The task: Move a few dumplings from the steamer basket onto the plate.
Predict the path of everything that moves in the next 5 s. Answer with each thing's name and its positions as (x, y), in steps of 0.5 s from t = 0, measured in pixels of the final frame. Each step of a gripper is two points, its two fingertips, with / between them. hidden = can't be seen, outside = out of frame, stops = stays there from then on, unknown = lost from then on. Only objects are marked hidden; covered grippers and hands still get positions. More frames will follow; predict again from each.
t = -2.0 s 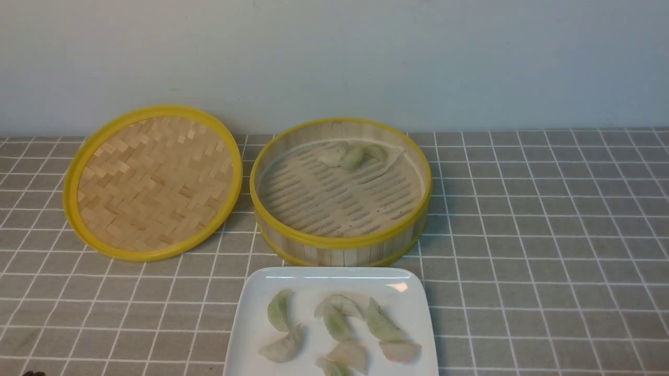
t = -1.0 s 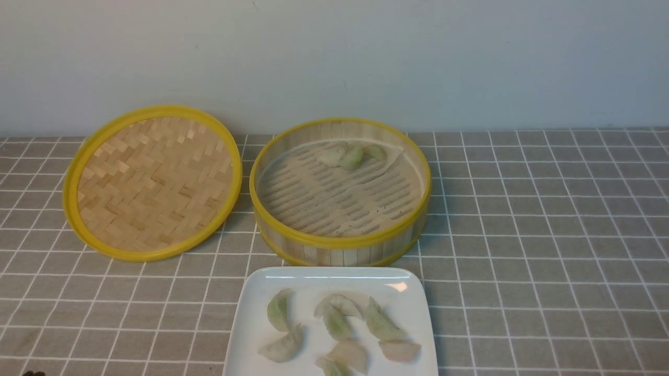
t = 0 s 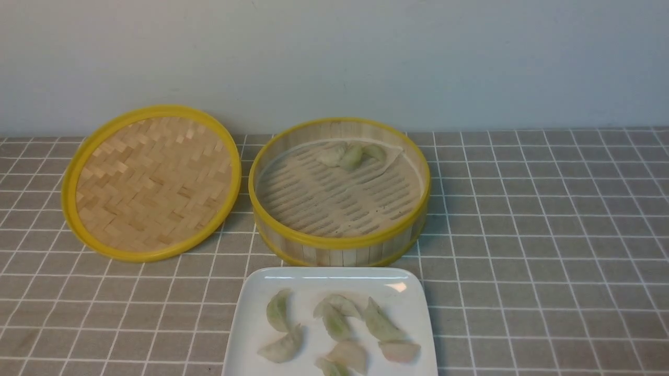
pale white dumpling: (332, 156) (332, 156) (332, 156) (332, 156) hidden hidden hidden hidden (289, 53) (272, 305) hidden
robot's left gripper: outside outside (201, 157)/(201, 157) (298, 149)/(298, 149) (326, 123)/(334, 127) (326, 147)/(343, 157) (333, 158)/(342, 163) (325, 112)/(335, 117) (295, 50)/(309, 54) (274, 324)/(287, 331) (287, 361)/(304, 374)

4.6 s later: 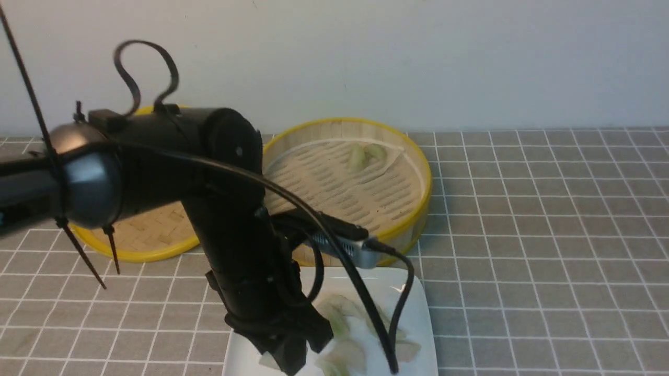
light green dumpling: (373, 154) (373, 154) hidden hidden (373, 154) hidden hidden (373, 129) (351, 185) (320, 324) (313, 348)
robot's left gripper: (280, 353)/(292, 361) (283, 358)/outside (287, 267)/(289, 268) (151, 185)/(151, 185) (58, 193)/(58, 193) (54, 181)/(54, 181) stops
robot's right gripper: outside outside (595, 120)/(595, 120) (429, 98)/(434, 97) (366, 145)/(385, 137) (365, 150)/(383, 142) (375, 158)/(383, 154) (374, 115)/(382, 112) (358, 158)/(368, 154) (320, 333)/(332, 325) (287, 213)/(331, 192)

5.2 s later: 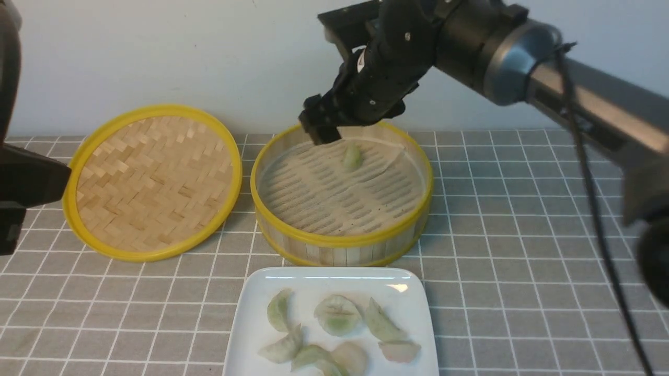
robot's left gripper: (52, 179)/(52, 179) (51, 181)/(51, 181) (50, 182)/(50, 182) (94, 166)/(94, 166) (106, 205)/(106, 205) (103, 212)/(103, 212) (101, 212)/(101, 212) (101, 212)/(101, 212) (102, 212)/(102, 212) (102, 213)/(102, 213) (105, 205)/(105, 205)
robot's right gripper: (316, 134)/(358, 118) (333, 160)/(369, 149) (347, 163)/(384, 150) (368, 141)/(380, 135) (365, 154)/(375, 150) (345, 165)/(370, 153) (343, 165)/(366, 151) (346, 166)/(360, 158) (352, 163)/(368, 156) (375, 197)/(394, 188) (365, 373)/(384, 356)

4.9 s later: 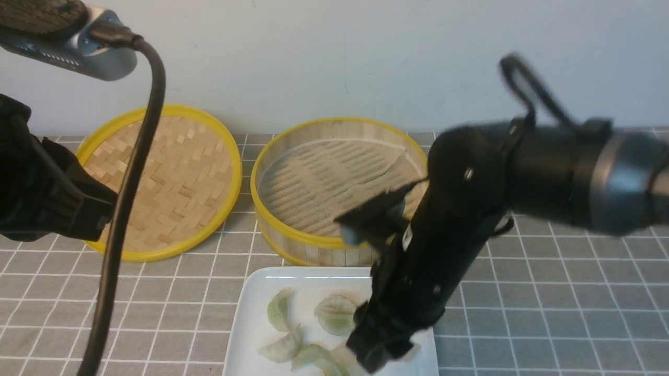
robot's left gripper: (105, 206)/(105, 206) (106, 203)/(106, 203) (77, 228)/(77, 228) (21, 268)/(21, 268) (18, 291)/(18, 291) outside outside outside outside outside outside
robot's right gripper: (369, 355)/(388, 338) outside/(401, 349) (454, 203)/(455, 203) outside outside stops

